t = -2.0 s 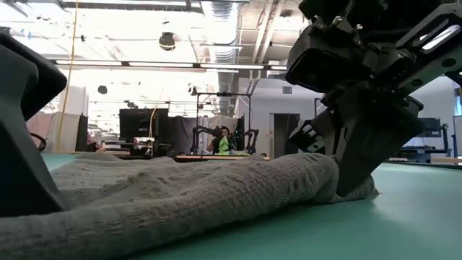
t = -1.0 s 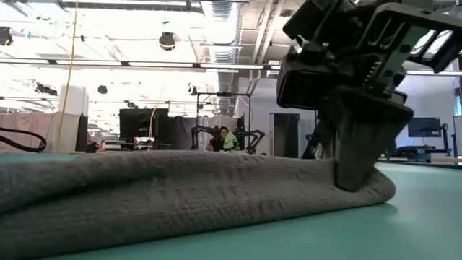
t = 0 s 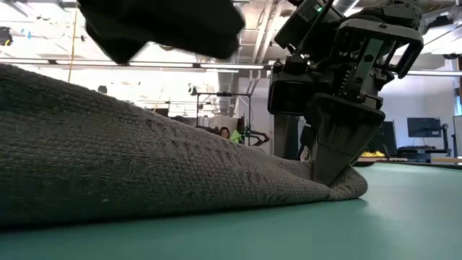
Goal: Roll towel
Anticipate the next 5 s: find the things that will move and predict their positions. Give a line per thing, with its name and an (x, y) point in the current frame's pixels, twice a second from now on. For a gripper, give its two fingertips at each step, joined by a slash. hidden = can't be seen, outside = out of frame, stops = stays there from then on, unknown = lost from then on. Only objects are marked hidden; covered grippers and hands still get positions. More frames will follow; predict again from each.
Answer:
grey towel: (155, 166) (159, 176) (177, 189) (180, 189) (179, 192) (172, 193) (170, 185) (173, 183) (176, 188) (183, 189) (190, 195)
left gripper: (227, 52)/(240, 29) (160, 137)/(167, 134) (160, 194)/(167, 196) (159, 198)/(166, 201) (160, 200)/(167, 204) (138, 197)/(145, 200) (133, 119)/(141, 118) (150, 78)/(28, 95) (123, 146)/(0, 169) (124, 189)/(38, 240) (83, 207)/(58, 241)
right gripper: (318, 181)/(323, 186) (318, 181)/(323, 186) (321, 165)/(334, 168) (350, 122)/(403, 111) (323, 147)/(371, 160) (312, 179)/(343, 194) (348, 179)/(362, 186) (347, 175)/(355, 179) (343, 173)/(350, 178) (341, 173)/(348, 177) (338, 170)/(346, 175)

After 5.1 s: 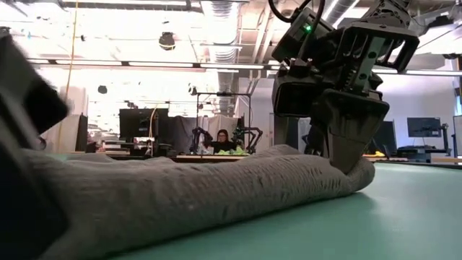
grey towel: (191, 196) (186, 180) (181, 176) (177, 182) (173, 181) (171, 178) (183, 174) (195, 170) (197, 177) (200, 184) (197, 188)
left gripper: (72, 209)/(61, 238) (95, 173)/(97, 174) (94, 159)/(102, 149) (77, 162)/(84, 154) (74, 162)/(82, 153) (60, 147)/(67, 141) (30, 113)/(33, 114) (0, 79)/(0, 87) (97, 121)/(101, 125) (193, 163)/(201, 163) (235, 184)/(244, 182)
right gripper: (338, 170)/(345, 174) (335, 161)/(352, 162) (338, 135)/(382, 129) (349, 121)/(400, 128) (325, 153)/(363, 176) (315, 166)/(338, 182) (336, 169)/(351, 179) (357, 172)/(365, 176) (355, 171)/(363, 176) (353, 171)/(361, 175) (351, 162)/(369, 164)

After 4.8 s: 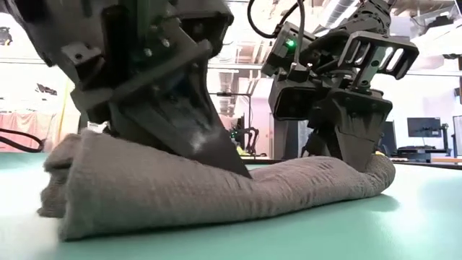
grey towel: (201, 188) (190, 187) (184, 187) (179, 187) (194, 190) (227, 191) (229, 176) (227, 172) (227, 177) (218, 181) (226, 181)
left gripper: (243, 183)/(252, 181) (224, 185)/(233, 183) (213, 186)/(221, 184) (213, 185)/(222, 183) (218, 181)/(226, 179) (216, 176)/(228, 173) (208, 110)/(222, 108) (263, 111)/(292, 108) (278, 154)/(297, 150) (270, 172)/(282, 170) (262, 173)/(271, 171)
right gripper: (352, 170)/(360, 175) (350, 149)/(383, 149) (347, 133)/(393, 135) (324, 157)/(356, 175) (355, 171)/(371, 180) (365, 149)/(375, 150) (356, 160)/(364, 163) (354, 165)/(362, 168) (353, 165)/(361, 169) (337, 164)/(348, 166) (340, 144)/(367, 136)

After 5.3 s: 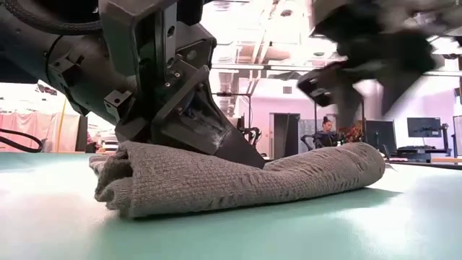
grey towel: (235, 180) (226, 180) (261, 183) (263, 172) (260, 169) (263, 176) (263, 176) (257, 182) (242, 183) (236, 185) (243, 190)
left gripper: (256, 172)/(265, 170) (259, 171)/(267, 169) (255, 152)/(267, 146) (289, 61)/(310, 52) (284, 70)/(319, 42) (271, 145)/(324, 136) (259, 157)/(290, 151) (254, 179)/(265, 178) (255, 180)/(266, 178) (254, 182)/(265, 180) (252, 186)/(263, 184)
right gripper: (345, 130)/(383, 114) (328, 163)/(359, 175) (386, 177)/(403, 185) (383, 168)/(393, 171) (379, 161)/(389, 165) (373, 158)/(382, 161) (371, 155)/(379, 158) (358, 165)/(366, 168) (330, 159)/(339, 161) (326, 155)/(337, 157) (336, 158)/(349, 160)

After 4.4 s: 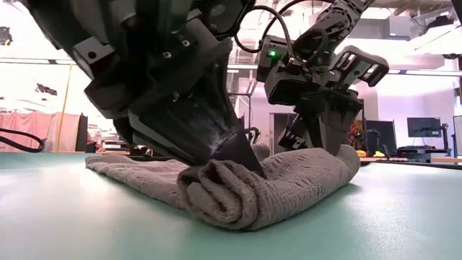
grey towel: (235, 184) (242, 189) (249, 194) (288, 201) (296, 201) (296, 201) (297, 201) (299, 201) (300, 196) (297, 186) (301, 179)
left gripper: (255, 181)/(266, 179) (252, 186)/(264, 183) (250, 190)/(262, 187) (270, 195)/(284, 192) (272, 195)/(286, 192) (273, 194)/(286, 191) (276, 194)/(289, 191) (278, 194)/(291, 191) (280, 190)/(293, 187) (264, 128)/(280, 110) (291, 84)/(308, 60)
right gripper: (323, 155)/(334, 156) (334, 157)/(346, 160) (345, 160)/(359, 163) (370, 158)/(391, 160) (356, 116)/(378, 107) (368, 61)/(406, 54) (409, 96)/(448, 92) (416, 142)/(461, 143) (409, 162)/(445, 171) (424, 166)/(438, 174) (424, 163)/(435, 167)

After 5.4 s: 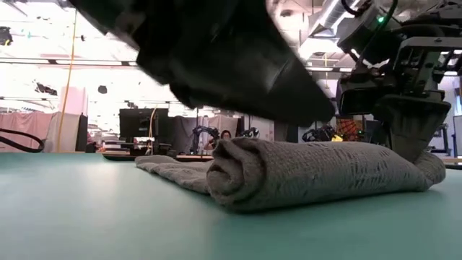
grey towel: (300, 173) (296, 170) (296, 170) (297, 173) (302, 170) (307, 168) (310, 166) stops
left gripper: (307, 123)/(331, 116) (305, 102)/(335, 92) (263, 148)/(286, 155) (242, 191)/(282, 207) (250, 188)/(282, 195) (257, 184)/(282, 182) (264, 181)/(282, 172) stops
right gripper: (403, 160)/(411, 164) (385, 160)/(393, 164) (385, 160)/(393, 164) (385, 160)/(393, 164) (393, 140)/(416, 142) (401, 121)/(439, 119) (405, 108)/(453, 105) (389, 124)/(430, 125) (383, 141)/(413, 144) (414, 154)/(426, 155) (424, 148)/(444, 147)

